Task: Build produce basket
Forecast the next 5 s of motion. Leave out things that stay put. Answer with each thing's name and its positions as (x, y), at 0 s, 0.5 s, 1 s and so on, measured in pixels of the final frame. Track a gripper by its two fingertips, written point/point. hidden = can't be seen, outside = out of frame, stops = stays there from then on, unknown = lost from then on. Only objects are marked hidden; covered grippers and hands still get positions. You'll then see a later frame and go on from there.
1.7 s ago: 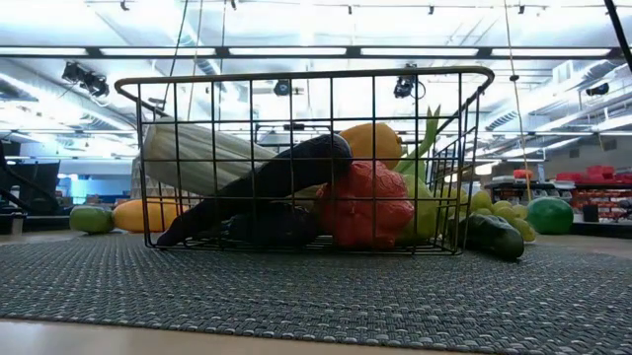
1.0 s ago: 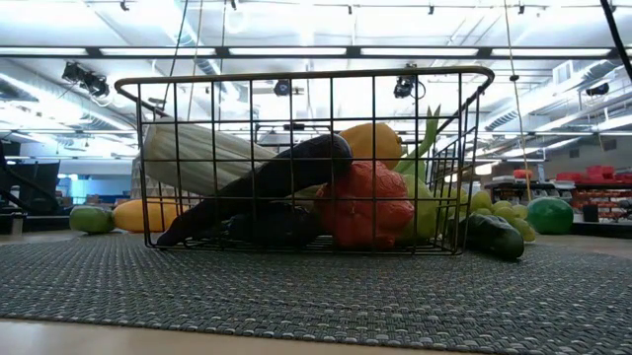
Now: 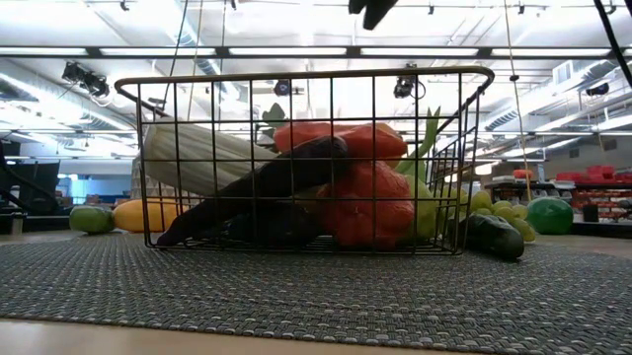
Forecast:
dark green zucchini: (484, 235) (484, 235) (484, 235) (484, 235) (482, 235) (475, 234) (468, 234) stops
green grapes: (494, 215) (494, 215) (494, 215) (494, 215) (490, 215) (473, 214) (455, 213) stops
robot's left gripper: outside (100, 2)/outside (31, 41)/(28, 9) (15, 59)/(18, 29) (24, 36)/outside (22, 33)/outside outside outside outside outside outside
robot's right gripper: (360, 14)/(373, 31) outside outside outside outside outside outside (578, 60)/(607, 81) (572, 60)/(605, 83) (612, 56)/outside (627, 51)/outside

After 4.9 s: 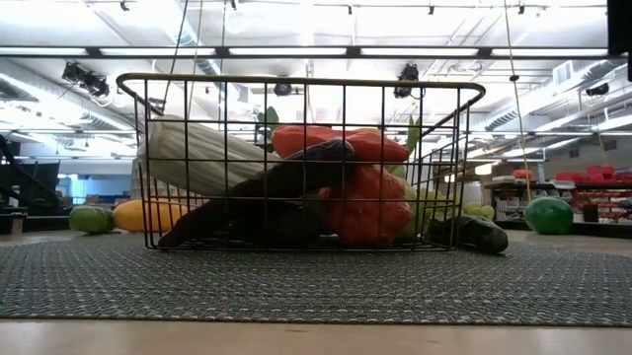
red bell pepper: hidden hidden (64, 1) (188, 3) hidden hidden hidden hidden hidden hidden hidden
robot's left gripper: outside outside outside (240, 28)/(246, 10) (213, 34)/outside outside outside outside outside outside outside
robot's right gripper: (623, 52)/outside (630, 50)/outside outside outside (630, 19)/outside (615, 29)/outside outside outside/(630, 85) outside/(625, 83) outside outside

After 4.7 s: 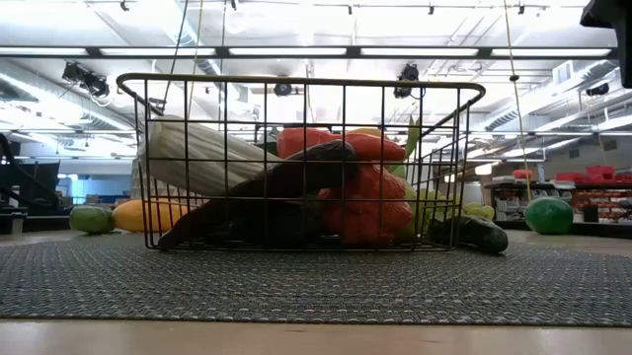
round orange fruit: hidden hidden hidden (229, 0) (315, 11) (328, 23) (329, 23) hidden hidden hidden hidden
robot's left gripper: outside outside outside outside (305, 24)/outside (307, 37)/(347, 4) (307, 38)/outside (313, 35)/outside (345, 15)/outside outside outside
robot's right gripper: outside outside outside outside outside outside outside outside outside/(585, 10) outside/(521, 22) outside/(446, 26)

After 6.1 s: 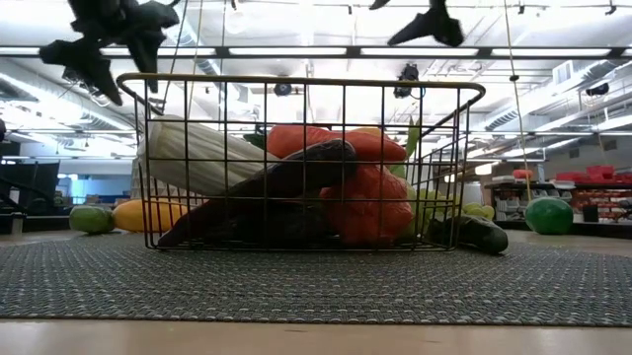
bumpy green cucumber: (92, 219) (92, 219) (92, 219) (92, 219) (90, 220) (89, 221) (112, 171) (135, 121) (153, 81) hidden hidden
yellow-orange mango: (151, 215) (151, 215) (151, 215) (152, 215) (157, 215) (162, 215) (167, 215) (171, 215) stops
robot's left gripper: (122, 106)/(155, 94) (107, 123)/(146, 118) (109, 137)/(150, 135) (100, 166)/(139, 171) (59, 199)/(101, 207) (60, 220)/(102, 226) (47, 225)/(78, 229) (73, 177)/(90, 178) (162, 61)/(177, 50) outside (264, 31)/outside
robot's right gripper: (373, 13)/(389, 45) (363, 8)/(372, 40) (365, 18)/(371, 47) (367, 22)/(373, 50) (367, 27)/(375, 54) (367, 26)/(376, 55) (366, 23)/(375, 52) (366, 22)/(375, 52) (368, 24)/(377, 54) (367, 18)/(377, 50) (408, 6)/(417, 41)

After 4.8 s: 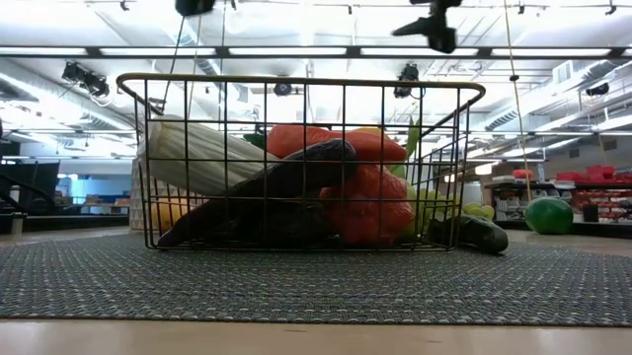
robot's left gripper: outside (224, 67)/(253, 25) (165, 90)/(202, 71) (185, 19)/outside outside outside outside outside outside (190, 75)/(224, 57) (196, 147)/(236, 142)
robot's right gripper: outside/(393, 35) (416, 8)/(425, 42) (386, 16)/(396, 46) (347, 16)/(358, 58) (312, 30)/(327, 65) (271, 48)/(292, 84) (226, 46)/(253, 86) (227, 58)/(256, 95) (281, 76)/(307, 104) (356, 46)/(375, 72) (417, 35)/(431, 57)

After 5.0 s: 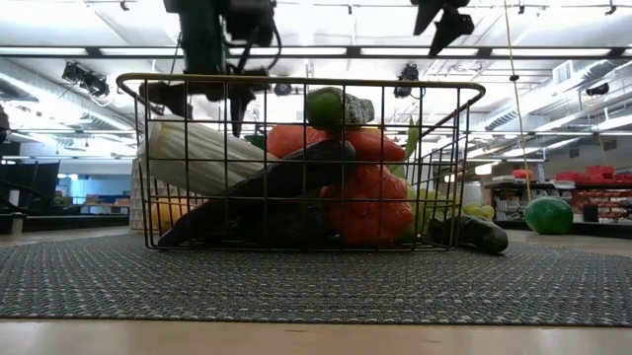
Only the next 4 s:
orange carrot: (328, 145) (328, 145) (328, 145) (328, 145) (328, 145) (328, 145) (356, 142) (403, 137) (413, 136)
bumpy green cucumber: (340, 108) (340, 108) (340, 108) (340, 108) (340, 108) (340, 108) (370, 104) (420, 95) (430, 94)
yellow-orange mango: (175, 215) (175, 215) (175, 215) (175, 215) (175, 215) (184, 204) (217, 142) (262, 50) (316, 22)
wire basket: (301, 164) (301, 164) (301, 164) (301, 164) (301, 164) (301, 164) (329, 160) (376, 154) (385, 153)
pale napa cabbage: (223, 164) (223, 164) (223, 164) (223, 164) (223, 164) (223, 164) (247, 159) (286, 152) (294, 151)
long purple eggplant: (260, 190) (260, 190) (260, 190) (260, 190) (260, 190) (260, 190) (288, 190) (334, 190) (344, 190)
lumpy red vegetable: (365, 205) (365, 205) (365, 205) (365, 205) (365, 205) (365, 205) (398, 205) (453, 205) (464, 205)
dark green zucchini: (468, 234) (468, 234) (468, 234) (468, 234) (468, 234) (468, 234) (491, 234) (530, 234) (537, 234)
robot's left gripper: (196, 147)/(236, 142) (162, 162)/(204, 165) (157, 195)/(198, 197) (149, 210)/(189, 212) (146, 215)/(186, 217) (157, 214)/(184, 215) (210, 151)/(235, 147) (231, 68)/(255, 59) (296, 30)/(326, 12)
robot's right gripper: (417, 35)/(431, 57) (440, 30)/(447, 50) (442, 27)/(449, 49) (437, 26)/(449, 49) (432, 26)/(447, 49) (431, 26)/(444, 48) (434, 33)/(446, 52) (442, 36)/(452, 53) (455, 29)/(462, 46)

